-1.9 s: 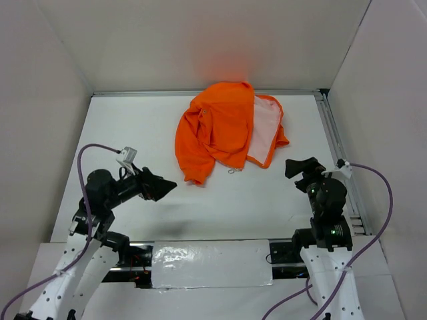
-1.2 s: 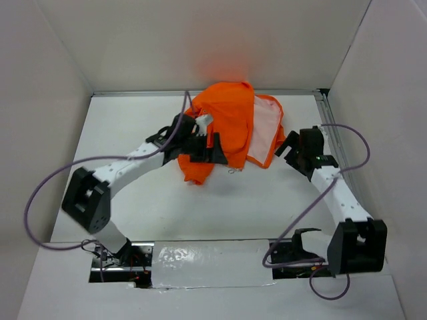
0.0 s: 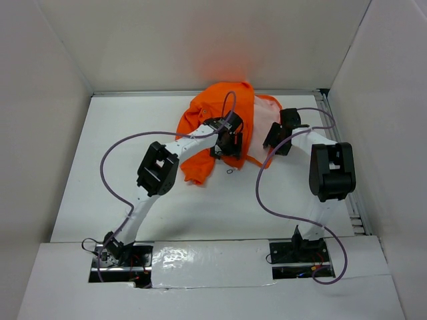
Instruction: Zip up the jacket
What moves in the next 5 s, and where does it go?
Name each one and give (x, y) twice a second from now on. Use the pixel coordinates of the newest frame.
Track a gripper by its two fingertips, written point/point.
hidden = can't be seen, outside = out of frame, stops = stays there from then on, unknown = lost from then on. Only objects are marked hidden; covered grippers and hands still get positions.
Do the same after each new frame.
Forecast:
orange jacket: (229, 131) (229, 131) (235, 136) (225, 144) (224, 149) (224, 152) (225, 152) (231, 153) (226, 154) (222, 155) (222, 155)
robot's left gripper: (219, 159)/(237, 159) (224, 160)/(224, 160) (205, 147)/(205, 147) (182, 184)/(182, 184) (181, 188)/(181, 188) (180, 189)/(184, 188) (184, 171)/(204, 167) (232, 159)/(247, 161) (230, 166)/(245, 165) (193, 155)/(211, 150) (207, 168)/(222, 173)
robot's right gripper: (264, 147)/(275, 153) (272, 148)/(272, 148) (297, 152)/(297, 152) (231, 177)/(238, 175) (208, 193)/(228, 189) (248, 201)/(250, 201) (292, 164)/(292, 164) (301, 158)/(301, 158) (232, 166)/(232, 166) (215, 173)/(232, 173) (246, 164)/(266, 170)

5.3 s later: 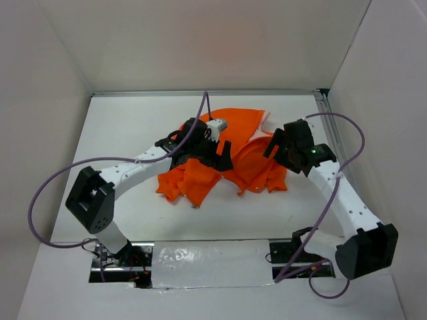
robot's left gripper: (216, 159)/(232, 166) (228, 165)/(228, 165) (236, 167)/(236, 167) (227, 201)/(241, 204) (198, 183)/(217, 184) (184, 189)/(203, 184) (183, 185)/(201, 180) (184, 185)/(201, 180) (186, 181)/(204, 178) (185, 182)/(203, 179) (188, 183)/(207, 183)
robot's right gripper: (265, 155)/(285, 165) (261, 148)/(277, 156) (268, 116)/(268, 116) (260, 137)/(272, 139) (245, 149)/(266, 153) (211, 155)/(228, 162) (225, 159)/(225, 159) (247, 173)/(247, 173) (284, 160)/(284, 160) (265, 185)/(265, 185) (272, 125)/(272, 125)

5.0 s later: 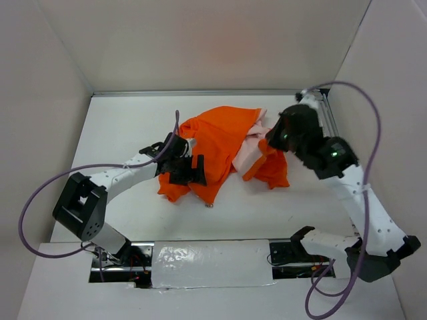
orange jacket: (223, 151) (239, 145) (237, 151) (237, 152) (237, 151) (236, 150) (235, 153) (226, 173) (230, 168) (231, 160) (231, 160)
robot's left gripper: (187, 184)/(206, 183) (194, 182)/(207, 182) (200, 172)/(200, 172) (216, 190)/(232, 203) (218, 189)/(231, 200) (217, 184)/(217, 184) (138, 62)/(138, 62) outside (219, 93)/(228, 97) (204, 127)/(222, 129) (206, 181)/(224, 182)
robot's right gripper: (268, 136)/(268, 136) (314, 83)/(314, 83) (305, 133)/(305, 133) (310, 135)/(310, 135) (304, 143)/(304, 143) (304, 140)/(304, 140) (367, 86)/(367, 86) (359, 59)/(359, 59) (261, 88)/(261, 88) (243, 112)/(262, 119) (255, 146)/(273, 155)

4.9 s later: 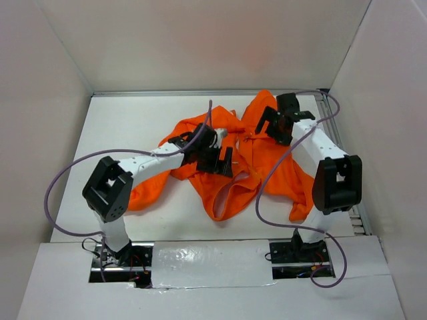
orange jacket: (231, 160) (227, 162) (214, 170) (216, 179) (216, 176) (219, 163) (225, 145) stops
robot's left gripper: (213, 172)/(231, 175) (192, 169)/(209, 163) (209, 130)/(224, 128) (181, 116)/(197, 113) (190, 213)/(208, 213) (197, 154)/(212, 145) (184, 122)/(200, 117) (195, 180)/(212, 181) (198, 186)/(217, 187) (195, 184)/(214, 184) (192, 191)/(211, 191)
robot's right gripper: (256, 134)/(275, 143) (236, 171)/(255, 177) (169, 205)/(187, 200) (209, 153)/(228, 155) (232, 143)/(251, 148) (247, 169)/(264, 175) (246, 169)/(265, 174) (240, 170)/(259, 174) (243, 197)/(250, 198) (244, 201)/(259, 206) (237, 190)/(250, 196)

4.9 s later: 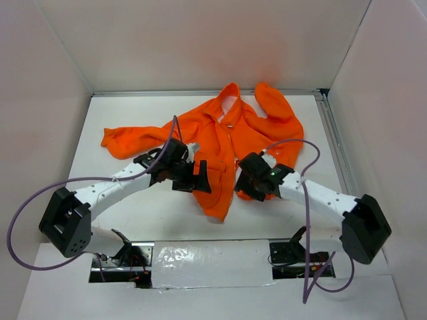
robot's left gripper: (192, 191)/(211, 191) (190, 190)/(208, 189) (187, 191)/(205, 190) (197, 196)/(215, 200) (208, 190)/(227, 195) (200, 192)/(218, 195) (196, 188)/(213, 189) (194, 188)/(211, 189) (195, 191)/(212, 193) (207, 202)/(226, 210) (208, 212)/(227, 221)
robot's right gripper: (237, 190)/(250, 196) (239, 194)/(249, 198) (241, 195)/(243, 195) (248, 198)/(248, 198) (248, 208)/(251, 208) (239, 204)/(250, 207) (237, 196)/(248, 200) (241, 197)/(249, 201) (243, 198)/(243, 198) (256, 188)/(256, 188) (259, 197)/(259, 197)

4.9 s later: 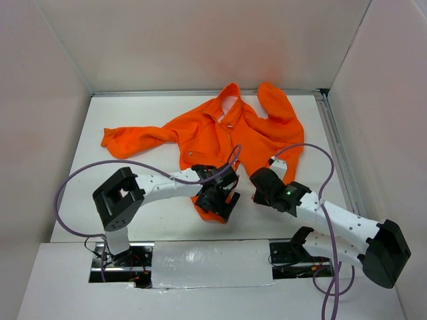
robot's left gripper: (208, 211)/(227, 220) (210, 215)/(224, 219) (213, 217)/(222, 219) (222, 214)/(222, 214) (230, 152)/(230, 152) (236, 169)/(236, 169) (231, 179)/(231, 179) (227, 156)/(227, 156) (232, 157)/(232, 157) (233, 161)/(233, 161) (233, 160)/(233, 160)
robot's right gripper: (258, 196)/(258, 196) (261, 198)/(261, 198) (261, 198)/(261, 198) (255, 185)/(255, 185) (239, 180)/(239, 180) (244, 160)/(244, 160) (251, 153)/(251, 153) (243, 165)/(243, 165) (238, 168)/(238, 168) (240, 165)/(240, 165) (242, 164)/(242, 164)

